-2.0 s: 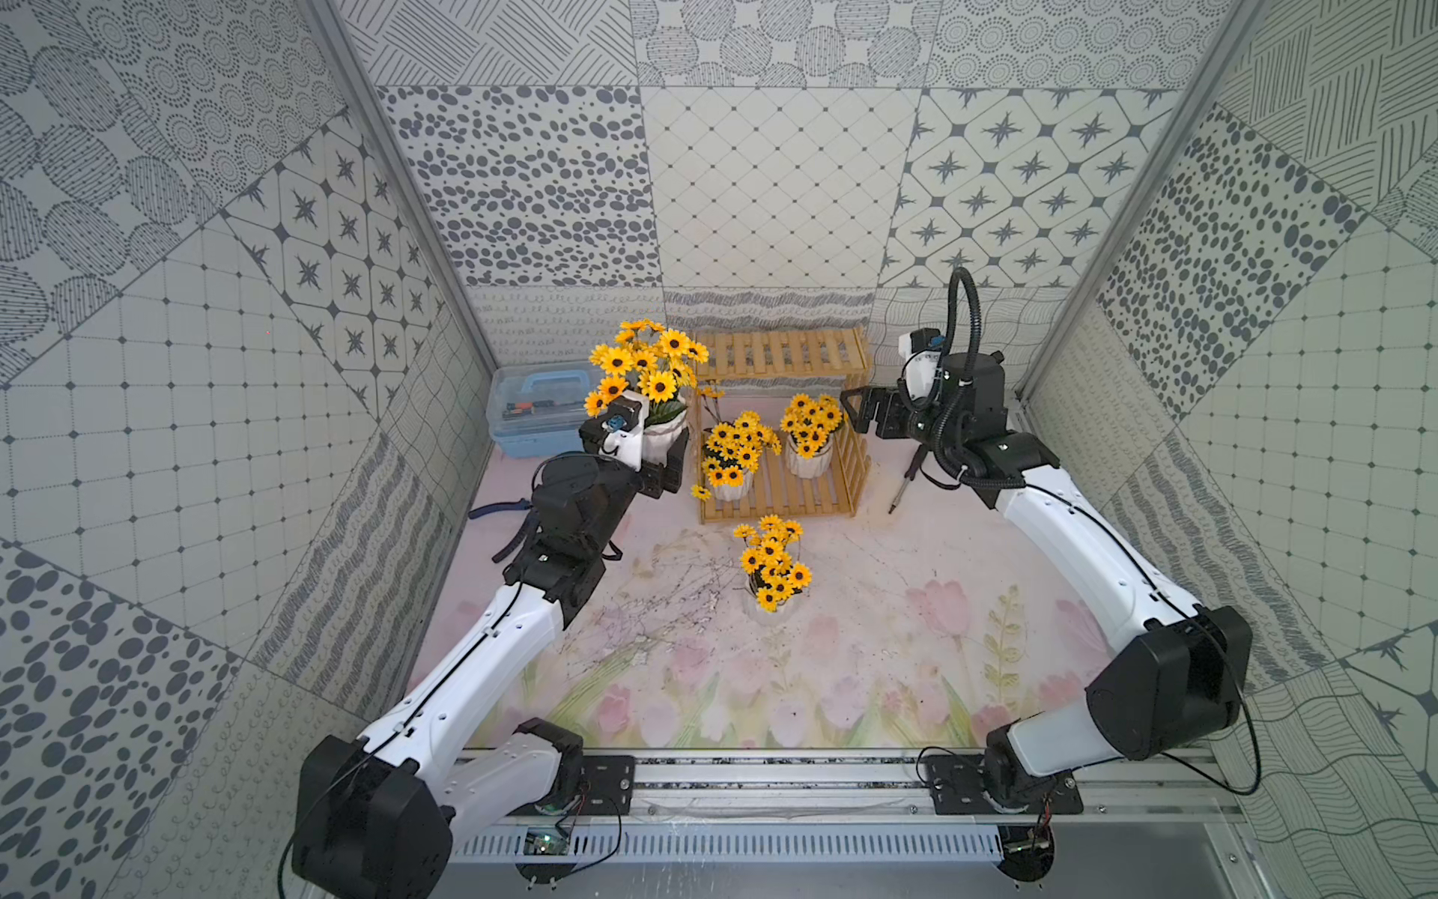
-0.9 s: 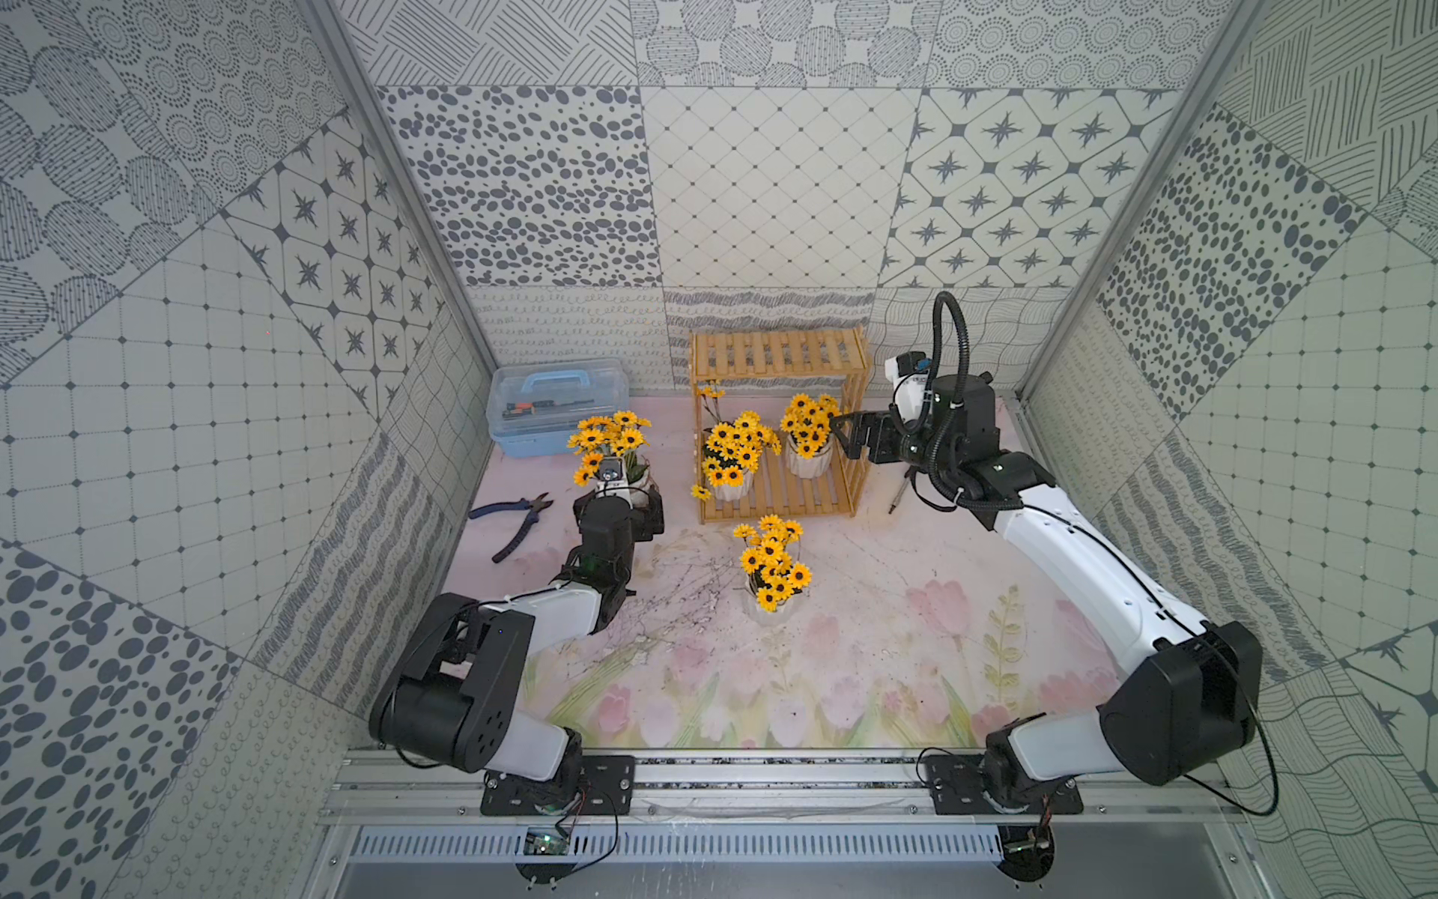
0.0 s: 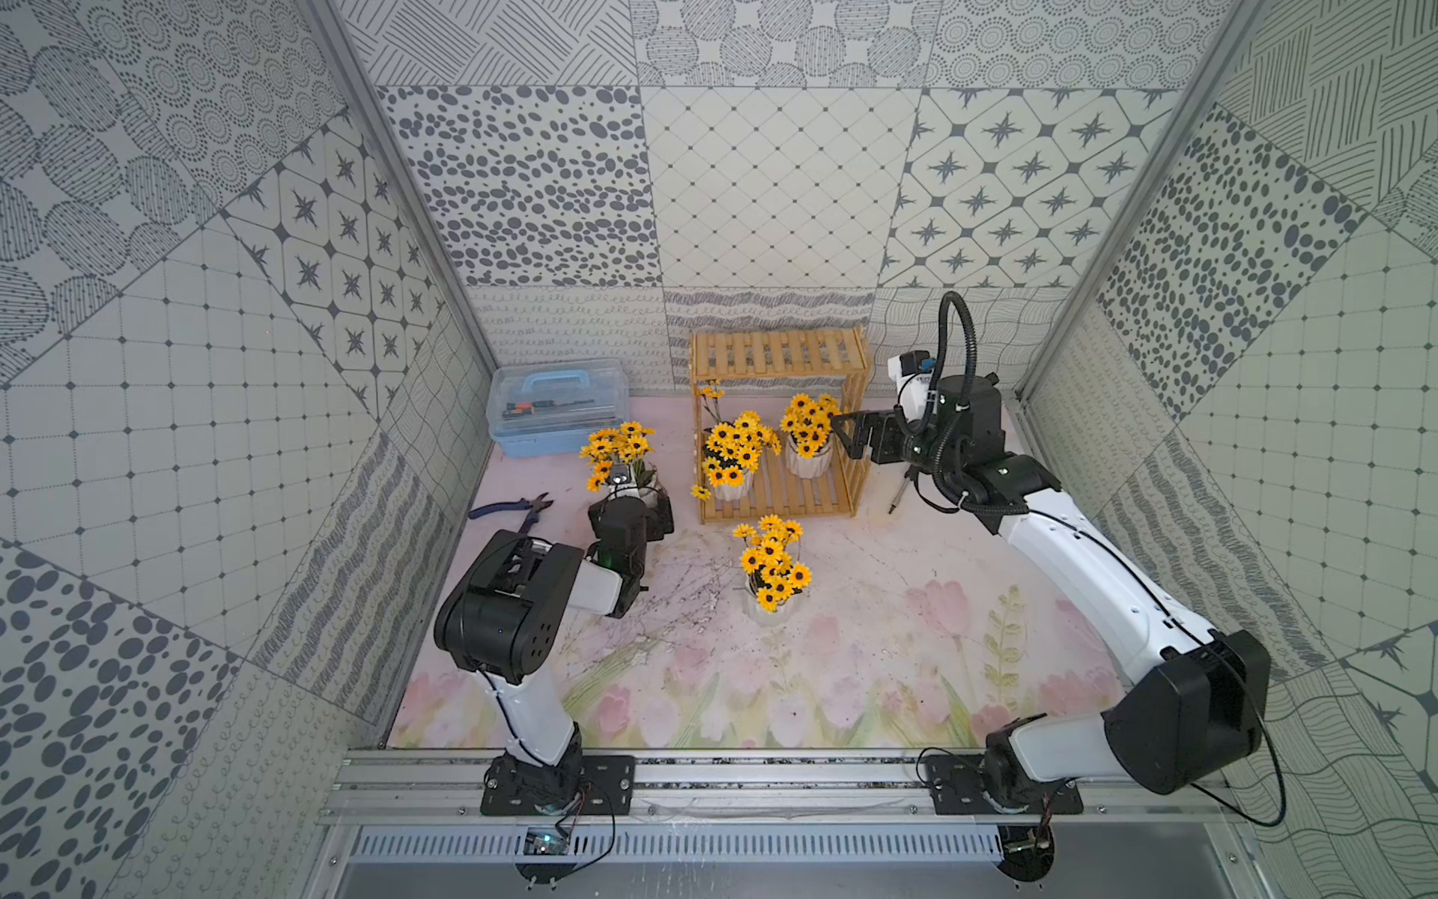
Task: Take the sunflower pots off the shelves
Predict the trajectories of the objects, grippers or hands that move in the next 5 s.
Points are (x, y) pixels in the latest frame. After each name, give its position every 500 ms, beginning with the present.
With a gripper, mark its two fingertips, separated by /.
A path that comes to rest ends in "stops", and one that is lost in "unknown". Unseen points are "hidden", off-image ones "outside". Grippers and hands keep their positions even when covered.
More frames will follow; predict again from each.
sunflower pot: (620, 467) (623, 467) (629, 463) (632, 465) (640, 477) (651, 495) (654, 503) (658, 508) (654, 506) (650, 508) (643, 514)
robot's left gripper: (613, 498)/(662, 493) (617, 497)/(664, 490) (622, 495)/(669, 489) (625, 494)/(673, 488) (642, 502)/(690, 500) (644, 526)/(693, 526) (645, 532)/(695, 530) (648, 534)/(697, 530) (647, 534)/(697, 528) (644, 538)/(693, 529) (634, 544)/(685, 531)

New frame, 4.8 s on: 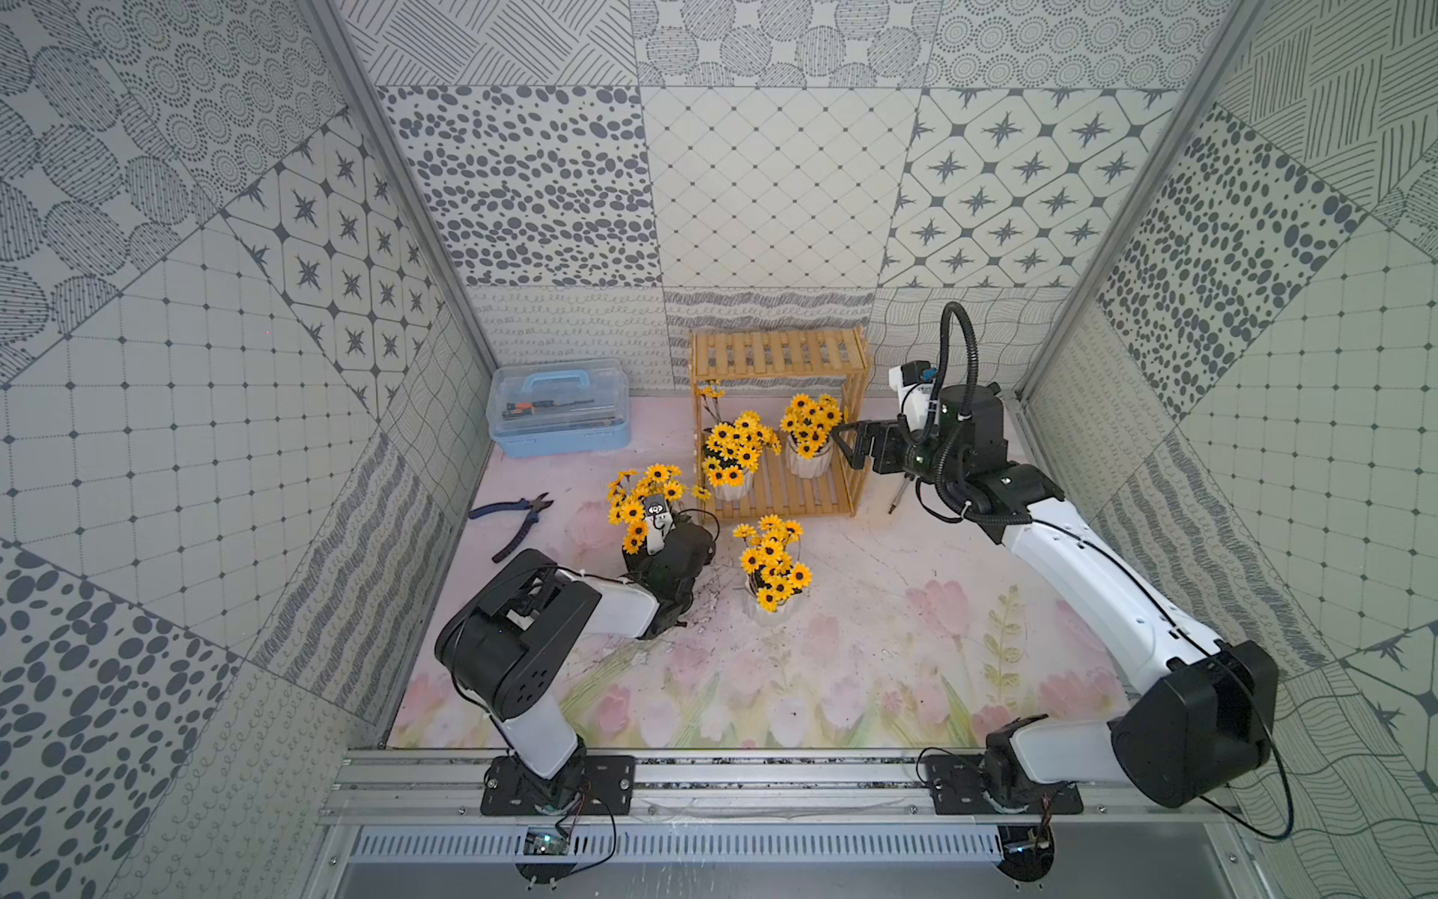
robot's left gripper: (639, 541)/(688, 530) (627, 550)/(678, 535) (620, 554)/(673, 541) (616, 555)/(670, 542) (613, 537)/(668, 523) (597, 504)/(657, 488) (563, 460)/(626, 442) (557, 426)/(620, 410) (555, 412)/(618, 396) stops
robot's right gripper: (833, 431)/(877, 429) (833, 431)/(877, 429) (833, 432)/(877, 430) (832, 433)/(877, 430) (805, 456)/(846, 446) (773, 489)/(808, 473) (759, 501)/(795, 486) (749, 495)/(783, 478) (739, 508)/(772, 485) (732, 506)/(765, 484) (720, 483)/(752, 462)

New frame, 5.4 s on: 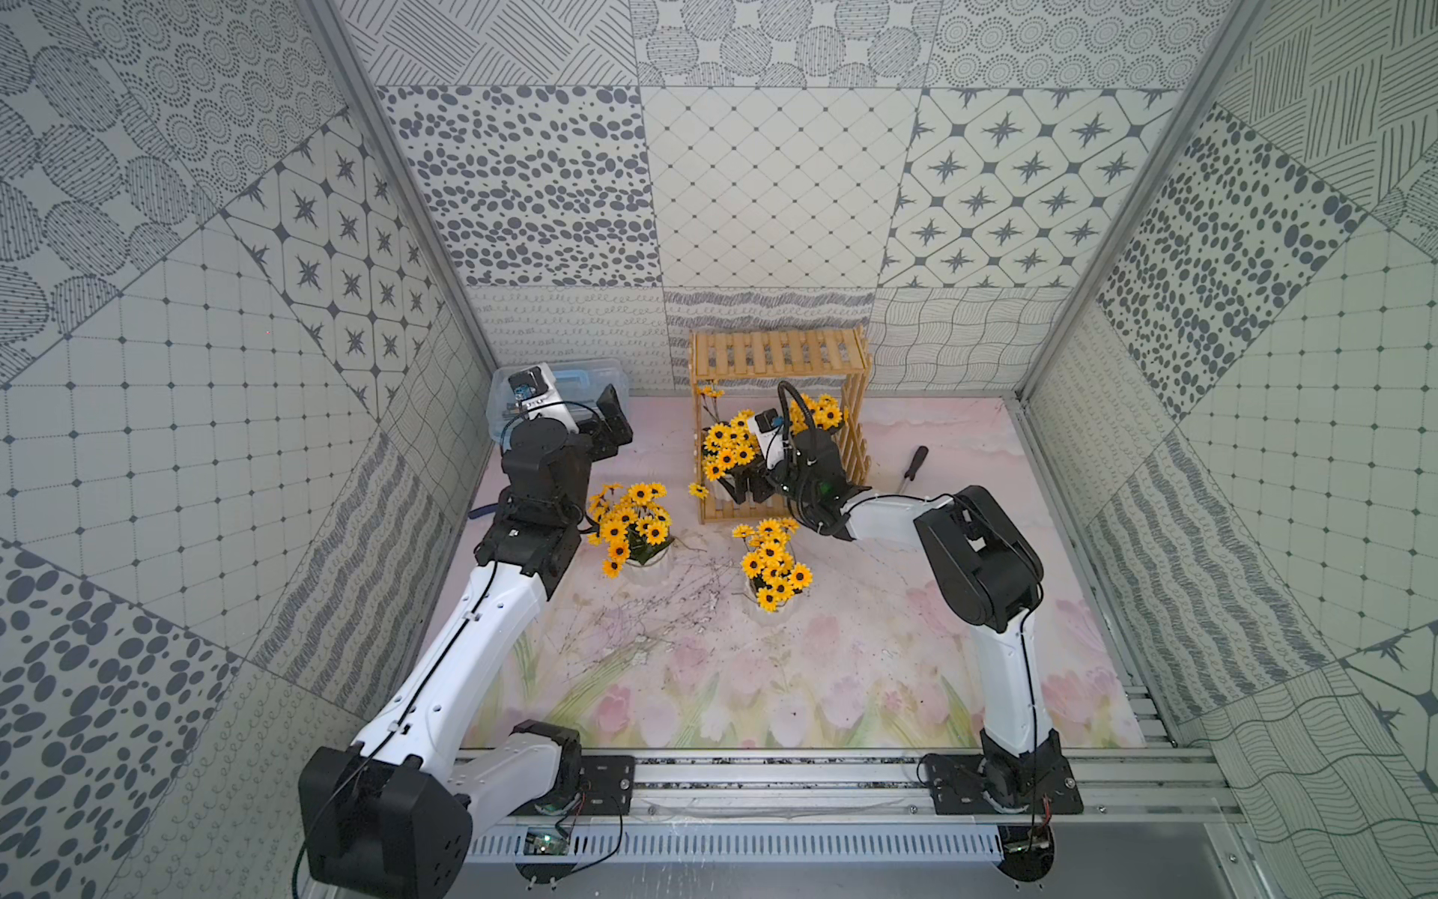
robot's right gripper: (713, 472)/(746, 452) (712, 476)/(745, 457) (716, 496)/(749, 477) (710, 474)/(744, 457) (702, 478)/(736, 460) (700, 483)/(734, 464) (695, 475)/(728, 458) (695, 497)/(725, 480) (700, 505)/(737, 483) (731, 489)/(780, 481) (764, 480)/(811, 482)

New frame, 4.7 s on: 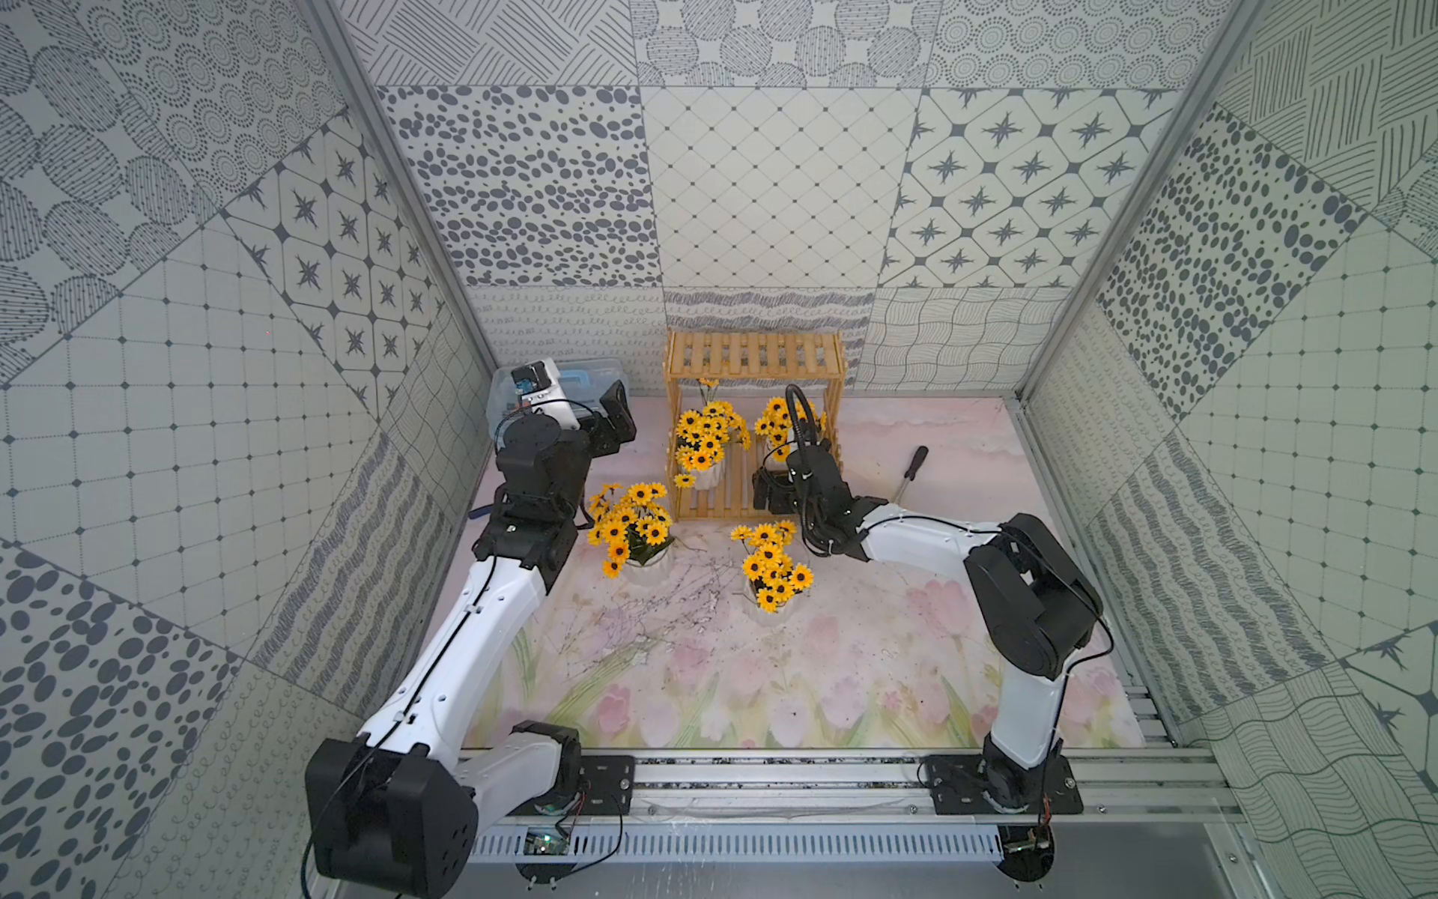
sunflower pot: (789, 434) (800, 432) (812, 428) (811, 426) (810, 421) (805, 415) (809, 414) (805, 423) (808, 439) (830, 456) (848, 494)
sunflower pot: (705, 445) (720, 448) (737, 449) stops
wooden shelf: (755, 425) (768, 422) (782, 420) stops
robot's right gripper: (755, 477)/(803, 476) (778, 473)/(825, 477) (799, 471)/(845, 476) (788, 456)/(832, 458) (787, 442)/(831, 446) (779, 428)/(823, 432) (784, 421)/(821, 424) (779, 435)/(818, 432) (787, 458)/(828, 451) (808, 467)/(853, 460) (828, 510)/(874, 504)

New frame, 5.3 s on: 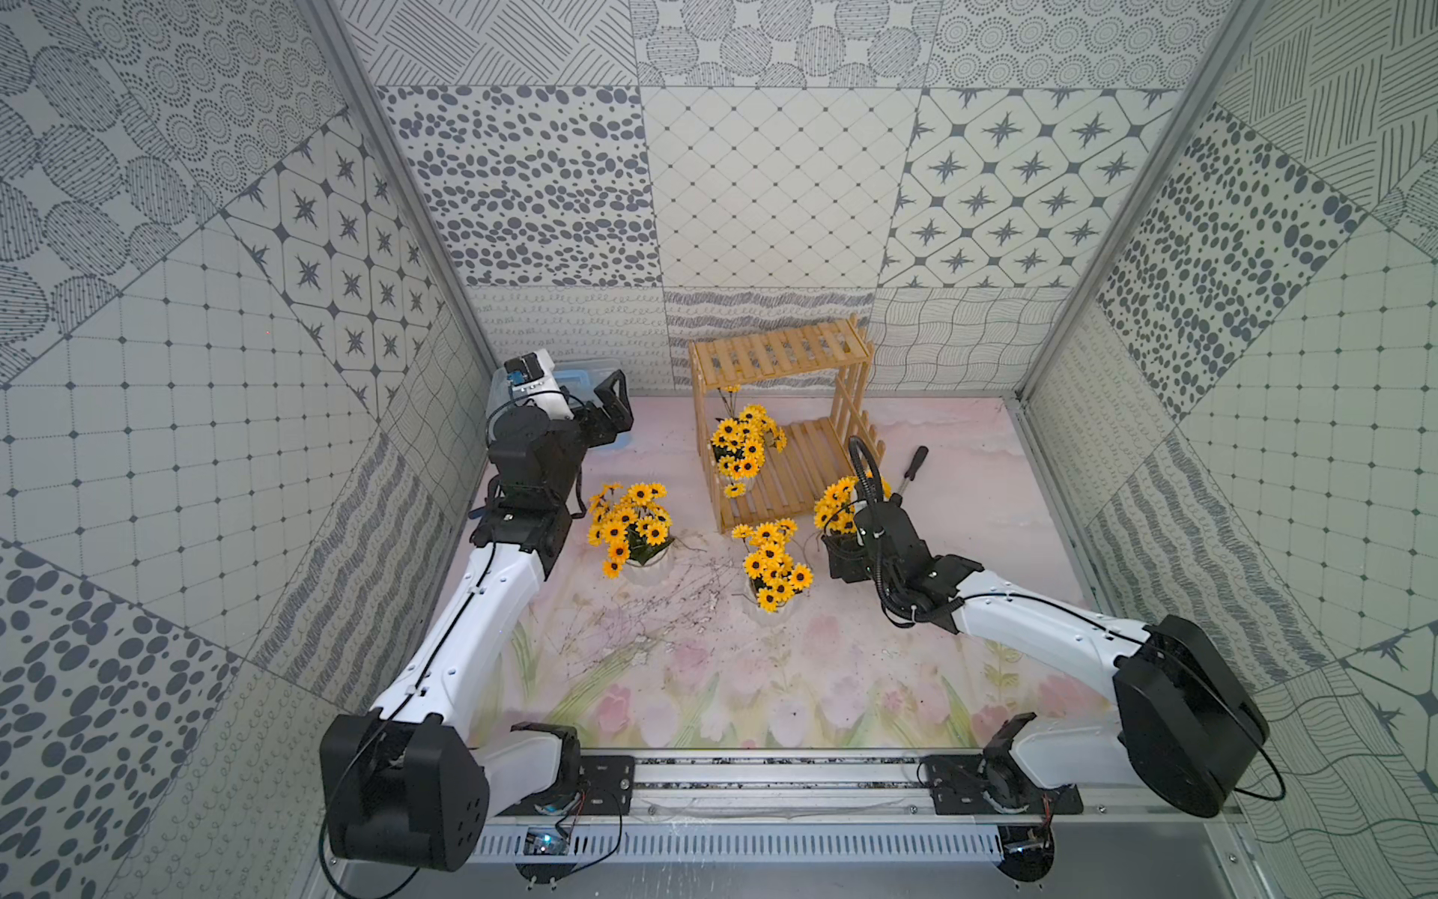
sunflower pot: (852, 519) (845, 539) stops
robot's left gripper: (567, 388)/(620, 374) (567, 388)/(620, 374) (566, 387)/(620, 373) (566, 387)/(620, 373) (565, 387)/(619, 373) (563, 385)/(617, 371) (560, 384)/(615, 370) (558, 383)/(613, 369) (558, 369)/(614, 356) stops
robot's right gripper: (829, 542)/(874, 535) (823, 561)/(866, 552) (819, 562)/(863, 554) (813, 565)/(863, 556) (807, 553)/(860, 541) (797, 493)/(843, 478) (768, 473)/(806, 455) (765, 468)/(796, 450) (752, 465)/(779, 445) (747, 476)/(770, 453) (739, 476)/(758, 452)

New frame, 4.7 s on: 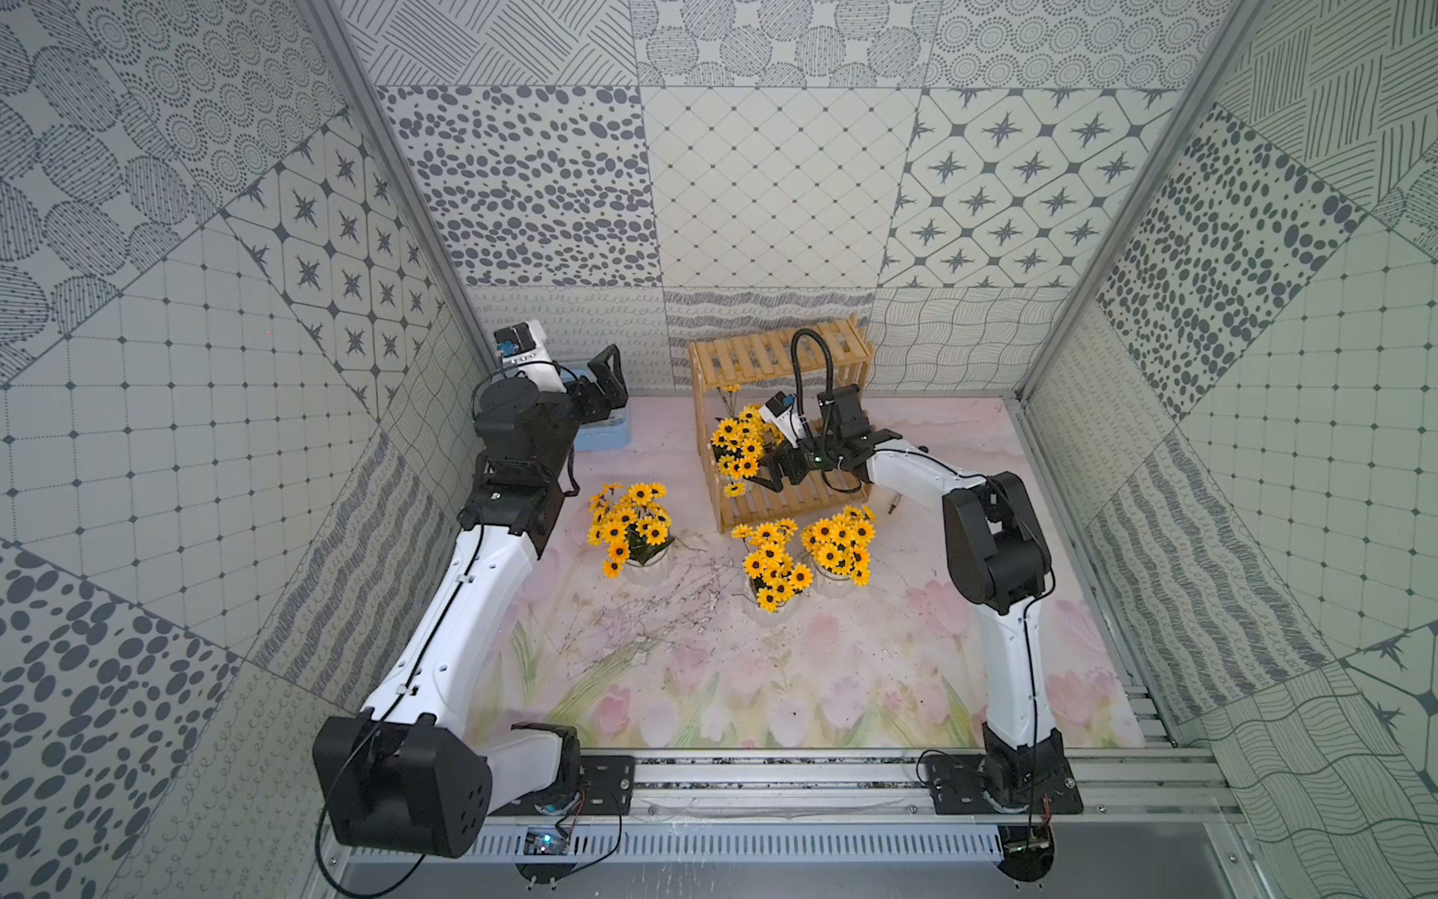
sunflower pot: (739, 449) (737, 449) (720, 453) (707, 456) (704, 456) (700, 455) (697, 451) (694, 447) (690, 445) stops
wooden shelf: (784, 420) (782, 420) (765, 424) (752, 427) (750, 427) (747, 426) (744, 425) (741, 423) stops
robot's right gripper: (743, 475)/(765, 452) (732, 474)/(750, 450) (719, 479)/(736, 454) (701, 485)/(722, 460) (688, 483)/(717, 460) (691, 475)/(716, 459) (689, 484)/(721, 463) (675, 459)/(707, 438) stops

